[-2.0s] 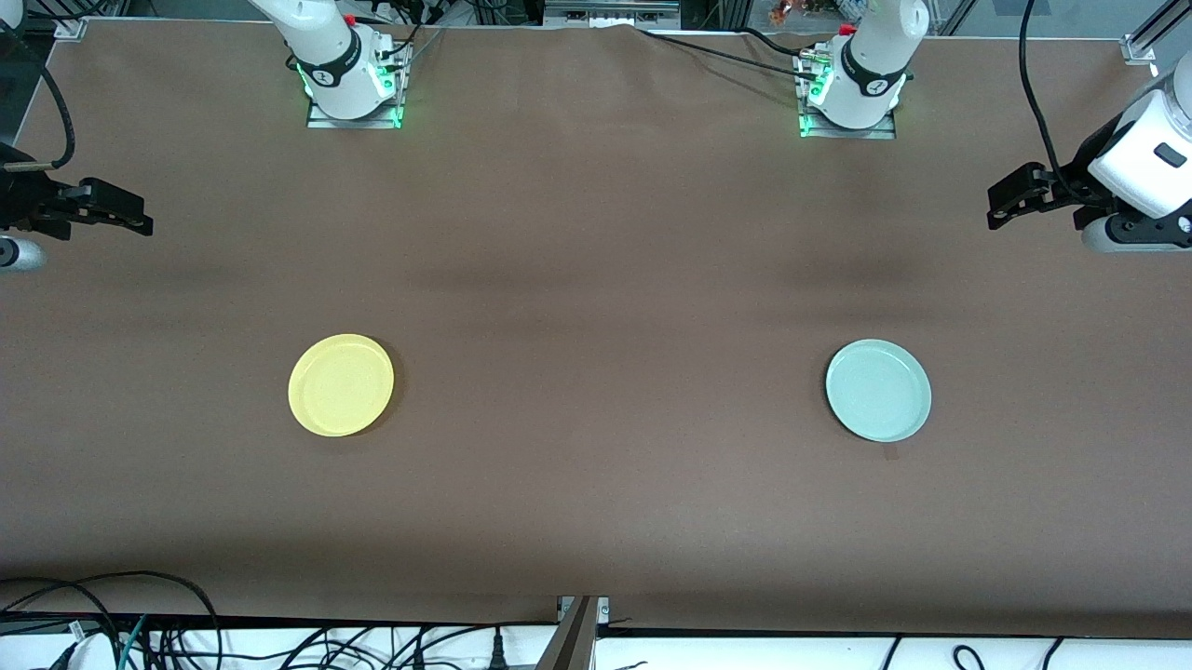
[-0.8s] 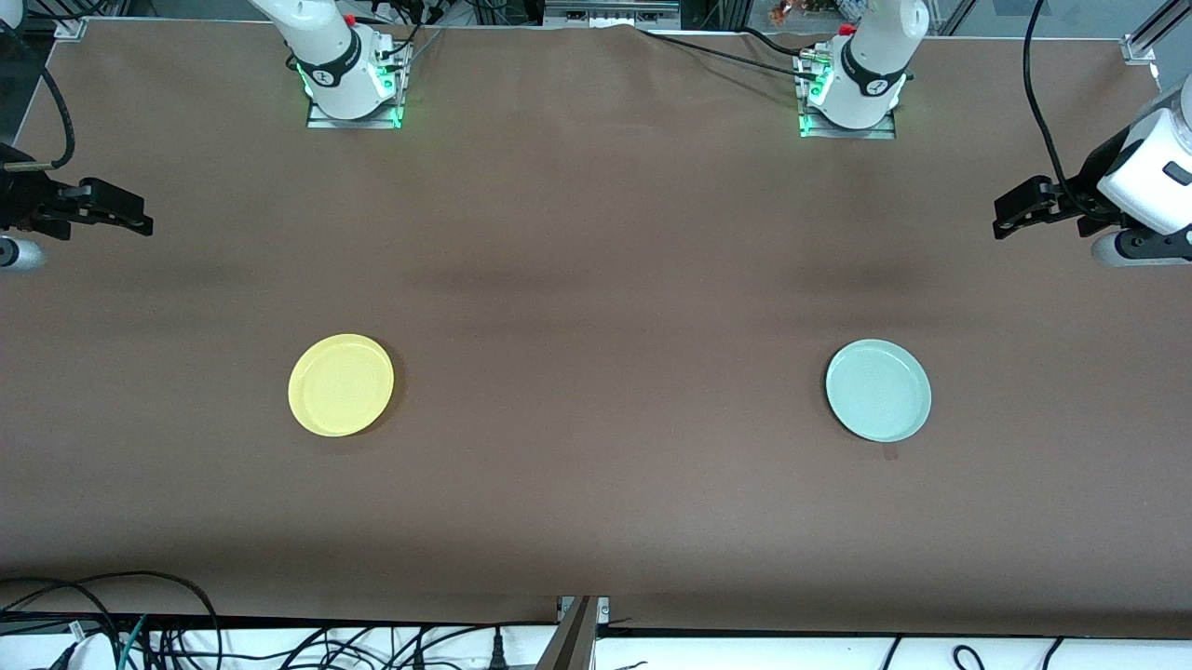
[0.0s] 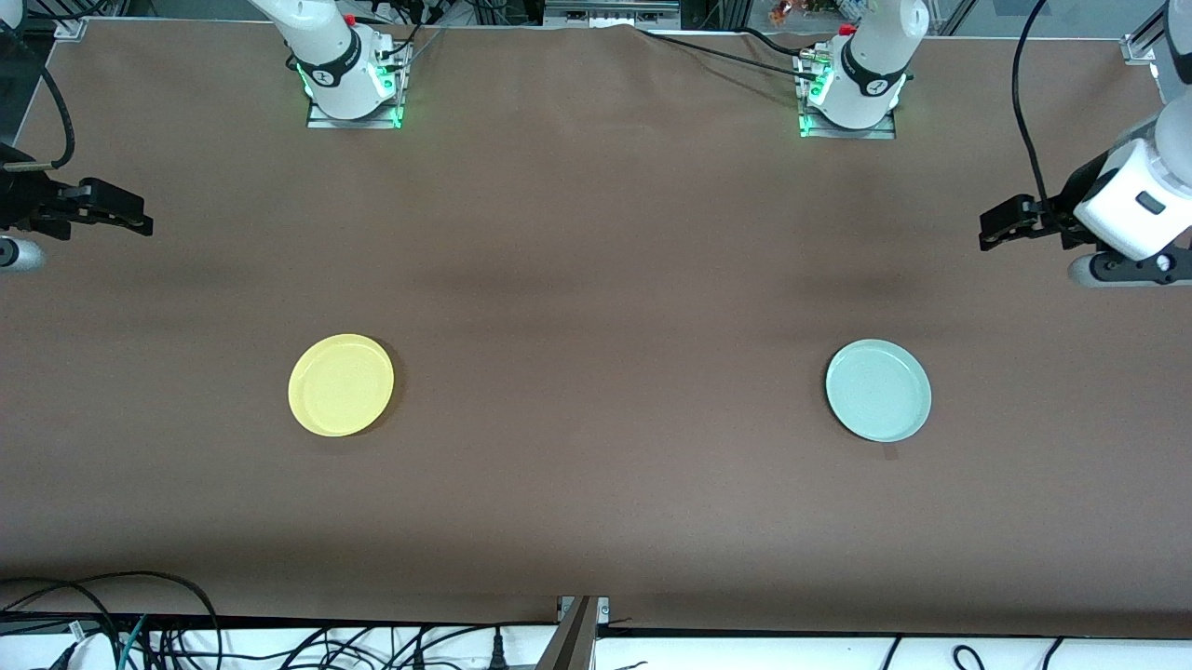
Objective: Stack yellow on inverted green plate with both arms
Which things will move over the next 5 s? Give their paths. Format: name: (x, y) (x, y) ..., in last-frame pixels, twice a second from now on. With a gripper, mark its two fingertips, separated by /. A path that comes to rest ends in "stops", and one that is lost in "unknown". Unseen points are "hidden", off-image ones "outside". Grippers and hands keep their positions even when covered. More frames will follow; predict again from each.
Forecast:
green plate: (879, 391) (879, 391) (879, 391) (879, 391) (879, 391) (879, 391) (880, 390) (879, 387) (870, 379) (818, 345) (730, 334)
robot's left gripper: (984, 242)/(1059, 240) (956, 260)/(1025, 257) (930, 328)/(989, 322) (908, 367)/(958, 366) (914, 379)/(962, 377) (909, 384)/(947, 383) (913, 386)/(934, 386) (926, 393)/(929, 393) (930, 384)/(932, 384) (874, 349)/(876, 349) (760, 328)/(762, 329)

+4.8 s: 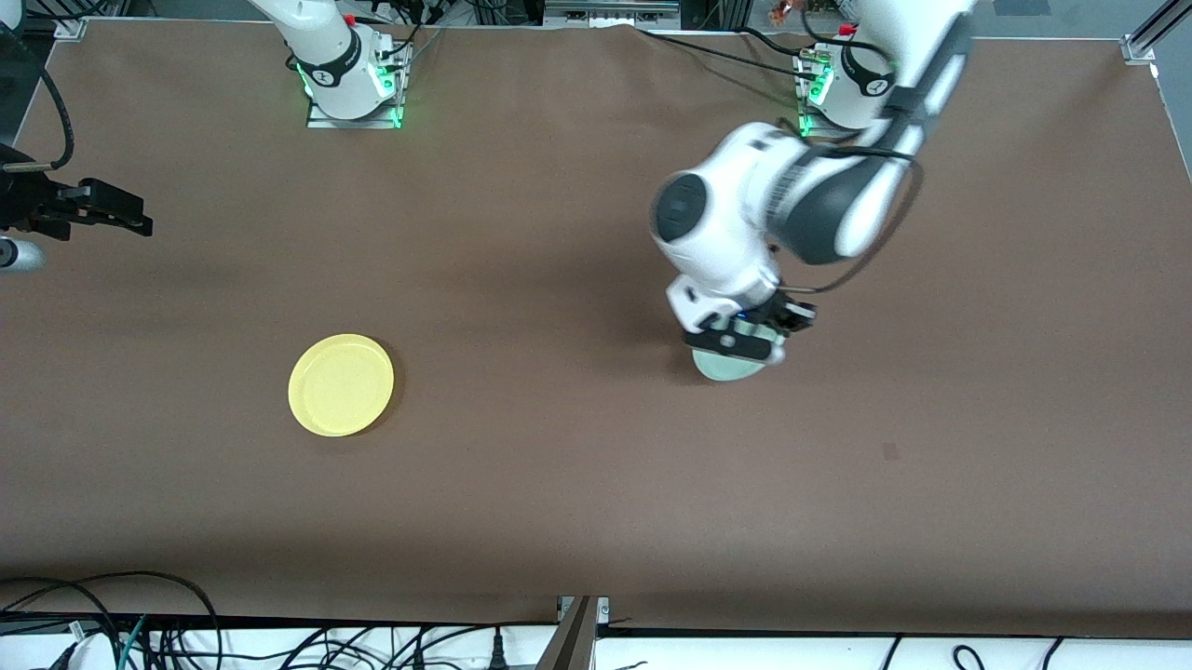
green plate: (738, 331) (713, 342) (689, 363) (674, 349) (651, 333) (620, 315) stops
yellow plate: (341, 385) (341, 385) (341, 385) (341, 385) (341, 385) (341, 385) (341, 385) (341, 385) (339, 384) (354, 388) (440, 384)
robot's left gripper: (785, 329)/(787, 329) (736, 344)/(738, 344) (701, 360)/(702, 360) (680, 341)/(681, 341) (638, 317)/(644, 316) (585, 291)/(605, 284) (536, 323)/(582, 316) (579, 393)/(627, 365) (698, 407)/(754, 382) (896, 381)/(961, 382) (1003, 267)/(1075, 273)
robot's right gripper: (71, 232)/(146, 228) (76, 237)/(150, 233) (97, 256)/(167, 252) (110, 271)/(176, 270) (133, 311)/(192, 313) (201, 348)/(251, 350) (244, 354)/(287, 359) (268, 364)/(310, 368) (292, 367)/(306, 369) (304, 378)/(306, 378) (382, 384)/(384, 384)

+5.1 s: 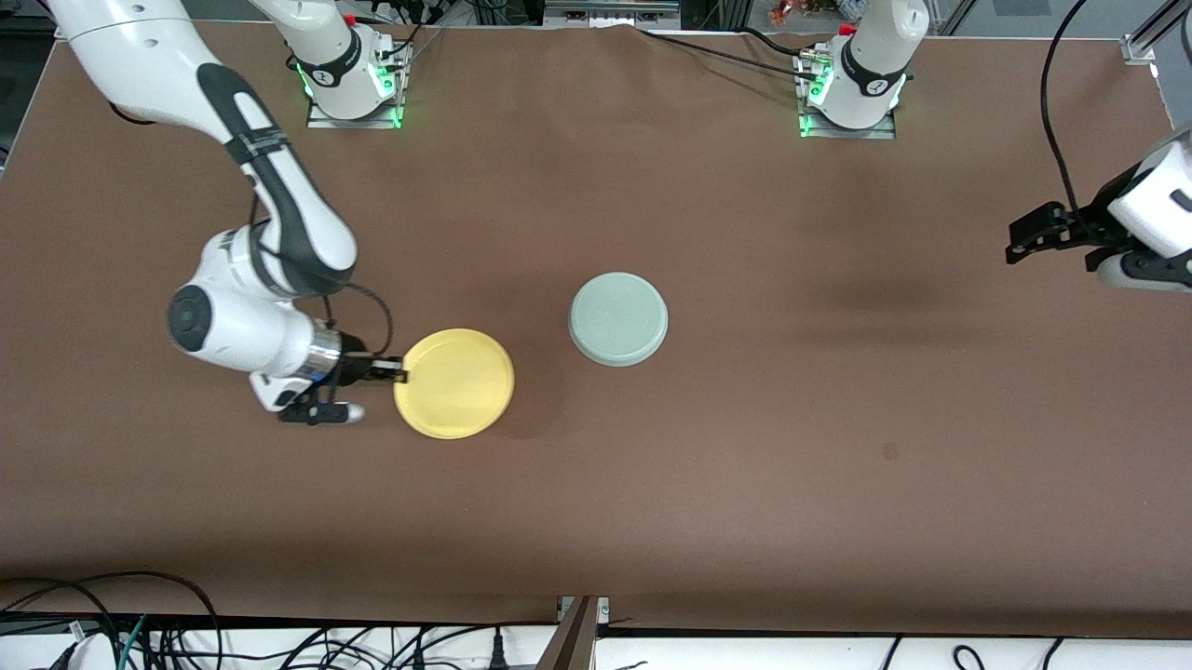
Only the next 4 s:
yellow plate: (454, 383) (573, 334) (626, 300) (620, 306) stops
robot's left gripper: (1010, 258)/(1082, 264) (1022, 258)/(1097, 263) (1031, 267)/(1107, 272) (1047, 269)/(1125, 273) (1042, 276)/(1117, 279) (1051, 267)/(1124, 269) (1039, 245)/(1109, 246) (1043, 214)/(1114, 216) (1125, 216)/outside
robot's right gripper: (401, 379)/(403, 379) (523, 321)/(525, 321) (578, 290)/(579, 290) (573, 296)/(574, 296) (561, 301)/(581, 304) (455, 331)/(508, 335) (304, 342)/(364, 338) (148, 288)/(218, 284) (67, 224)/(150, 221)

